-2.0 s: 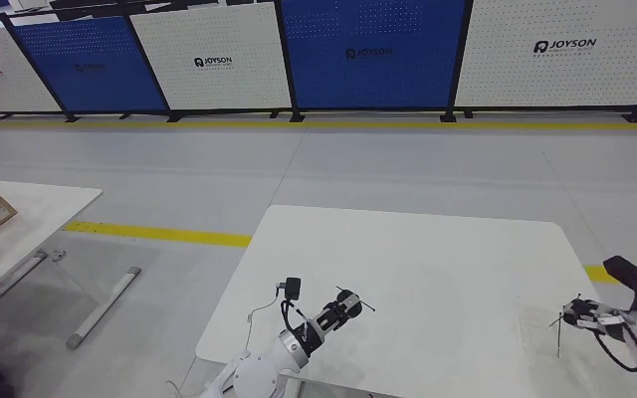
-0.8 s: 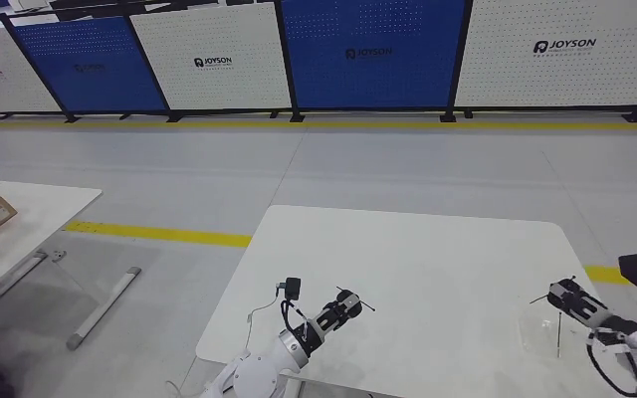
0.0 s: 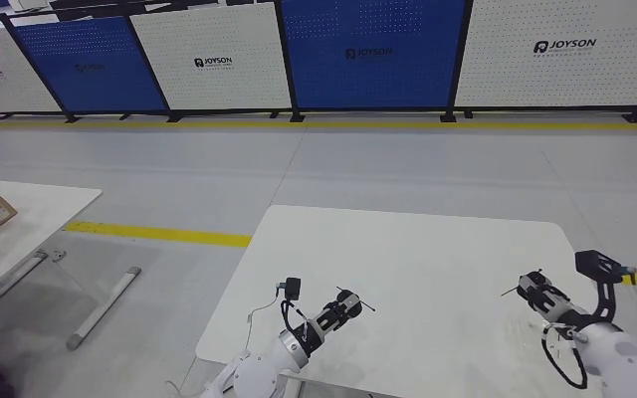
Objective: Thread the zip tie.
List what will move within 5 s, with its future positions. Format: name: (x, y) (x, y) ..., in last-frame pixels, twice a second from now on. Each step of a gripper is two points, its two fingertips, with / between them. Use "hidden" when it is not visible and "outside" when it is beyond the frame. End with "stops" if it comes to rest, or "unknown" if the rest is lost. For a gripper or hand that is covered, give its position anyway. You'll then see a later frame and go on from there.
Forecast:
black zip tie: (522, 284) (493, 287) (494, 284) (495, 283) (495, 283) (495, 283) (495, 283) (495, 283) (495, 283) (495, 286) (500, 290)
robot's right gripper: (520, 277)/(521, 277) (492, 279)/(493, 279) (494, 272)/(495, 272) (495, 274)/(496, 275) (495, 274)/(496, 275) (495, 274)/(496, 275) (495, 274)/(496, 275) (495, 274)/(496, 275) (495, 274)/(496, 275) (495, 274)/(496, 275) (508, 285)/(508, 285)

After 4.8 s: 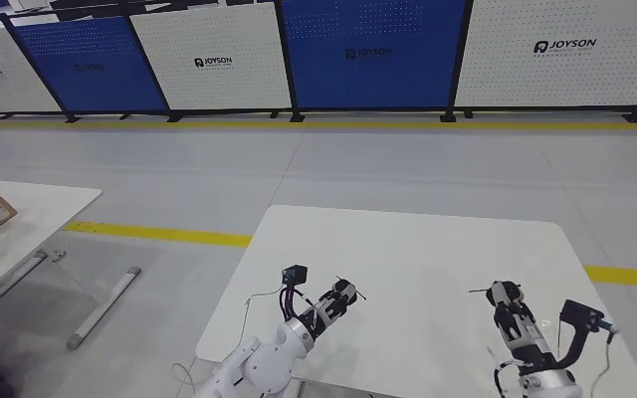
black zip tie: (495, 289) (509, 292) (460, 290) (447, 292) (439, 296) (423, 302) (417, 304) (410, 307) (401, 305) (397, 303) (417, 300)
robot's right gripper: (494, 280)/(495, 281) (507, 283)/(507, 283) (458, 282)/(459, 282) (446, 283)/(446, 283) (446, 283)/(446, 283) (408, 298)/(408, 298) (406, 300)/(406, 300) (402, 301)/(402, 301) (409, 294)/(410, 294) (397, 296)/(398, 296) (427, 294)/(428, 294)

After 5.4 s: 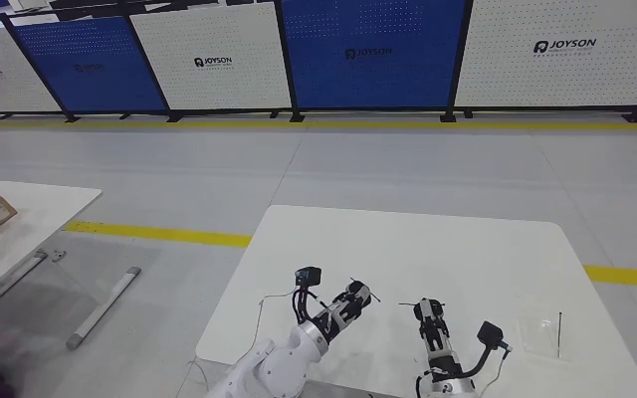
black zip tie: (422, 304) (410, 304) (408, 303) stops
robot's right gripper: (422, 297)/(422, 297) (409, 297)/(409, 297) (415, 296)/(415, 296) (406, 296)/(406, 296) stops

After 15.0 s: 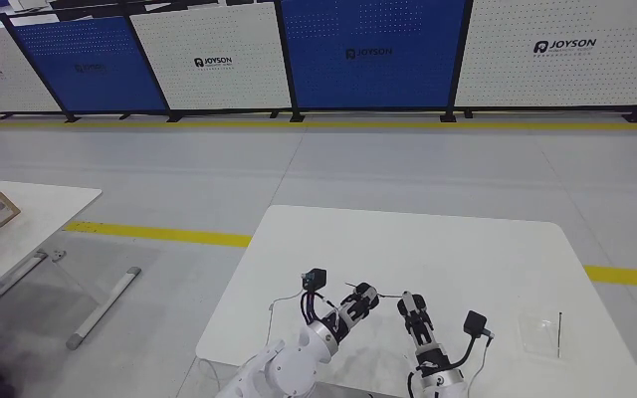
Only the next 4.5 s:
robot's right gripper: (403, 290)/(406, 294) (404, 291)/(404, 292) (404, 292)/(404, 292) (400, 292)/(400, 293) (403, 293)/(403, 293) (404, 293)/(404, 293) (404, 292)/(404, 293) (401, 293)/(401, 293) (397, 289)/(402, 296) (400, 297)/(411, 310)

